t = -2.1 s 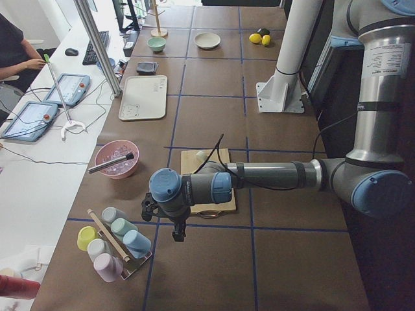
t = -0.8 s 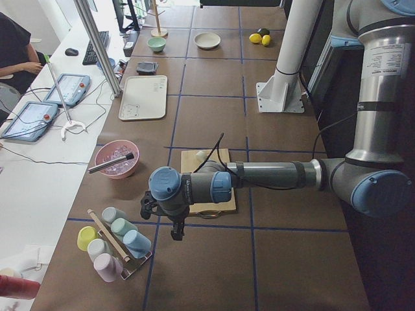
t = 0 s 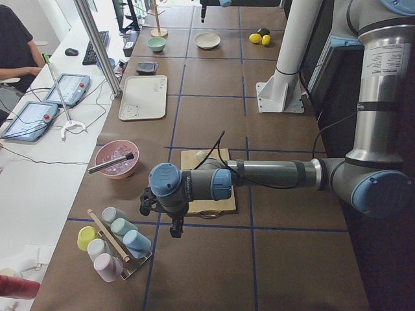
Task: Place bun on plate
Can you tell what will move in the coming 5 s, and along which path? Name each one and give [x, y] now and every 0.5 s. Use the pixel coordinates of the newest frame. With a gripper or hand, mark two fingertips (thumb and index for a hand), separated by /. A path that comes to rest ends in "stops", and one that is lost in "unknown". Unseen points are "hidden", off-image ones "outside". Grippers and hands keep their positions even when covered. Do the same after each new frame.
cream round plate: [207, 41] [207, 41] [207, 41] [207, 41] [206, 40] [202, 34] [196, 32] [189, 44] [189, 68] [193, 81] [198, 88]
hand on the left: [40, 69]/[43, 72] [39, 69]/[42, 72] [38, 70]/[41, 73] [38, 71]/[41, 74] [41, 73]/[44, 76] [41, 73]/[44, 76] [36, 78]/[39, 82] [28, 86]/[30, 91] [28, 86]/[30, 91] [32, 80]/[34, 84] [38, 71]/[40, 74]
hand on the right: [41, 65]/[43, 67] [42, 64]/[44, 67] [43, 64]/[45, 66] [43, 64]/[46, 65] outside outside outside [48, 55]/[50, 57] [49, 54]/[51, 57] outside outside
robot's right gripper: [204, 28]/[205, 23] [206, 34]/[207, 29] [208, 36]/[209, 31] [208, 37]/[209, 33] [208, 36]/[208, 35] [205, 29]/[205, 29] [197, 26]/[197, 25] [192, 40]/[192, 40] [193, 62]/[193, 61] [200, 77]/[200, 77] [205, 82]/[205, 82]

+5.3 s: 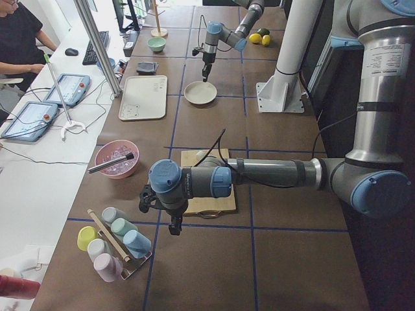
hand on the left: [41, 65]/[44, 68] [40, 68]/[43, 71] [39, 71]/[42, 73] [34, 74]/[36, 79] [27, 79]/[29, 86] [20, 83]/[22, 92] [31, 77]/[34, 82] [40, 72]/[43, 75] stops
hand on the right: outside outside [47, 56]/[50, 58] [47, 55]/[50, 55] [46, 54]/[50, 52] [45, 53]/[51, 49] [45, 58]/[49, 57] [45, 61]/[48, 63] stops
robot's left gripper: [179, 230]/[184, 206] [176, 222]/[181, 198] [184, 184]/[186, 163] [197, 162]/[197, 145] [206, 156]/[206, 141] [203, 159]/[203, 145] [203, 162]/[203, 148] [205, 163]/[205, 149] [205, 165]/[205, 151] [204, 164]/[204, 154] [204, 160]/[204, 155]
robot's right gripper: [205, 83]/[206, 82] [204, 79]/[208, 74] [201, 66]/[204, 59] [194, 51]/[195, 43] [191, 39]/[191, 32] [192, 33]/[191, 26] stops

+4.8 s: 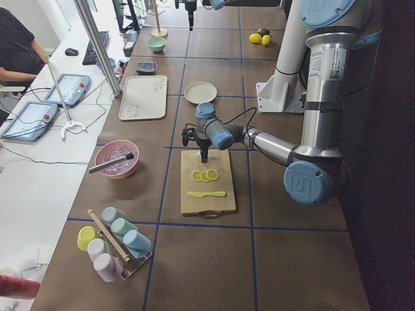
small white bun: [202, 156] [199, 148] [196, 139] [199, 117] [202, 96] [203, 90] [203, 89] [201, 92] stops
robot's left gripper: [204, 162]/[204, 155] [203, 156]/[203, 153] [199, 143]/[199, 140] [197, 116]/[197, 114] [205, 98]/[204, 95] [207, 89]/[207, 87] [205, 93]/[205, 91] [203, 96]/[202, 91] [203, 96]/[200, 87] [196, 93]/[194, 84] [187, 105]/[189, 95]
robot's right gripper: [192, 32]/[191, 24] [192, 31]/[192, 24] [193, 29]/[192, 22] [194, 25]/[194, 18] [199, 15]/[197, 9] [202, 7]/[200, 2] [204, 4]/outside stops

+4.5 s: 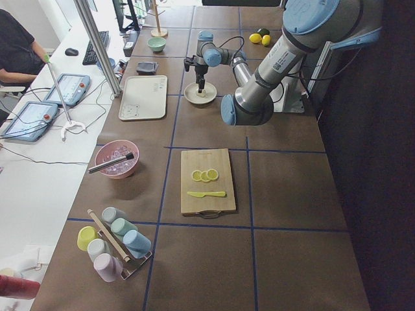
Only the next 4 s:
robot's left gripper: [196, 93]/[195, 84] [187, 104]/[189, 94] [175, 130]/[181, 117] [171, 169]/[180, 152] [173, 211]/[180, 188] [180, 232]/[186, 208] stops

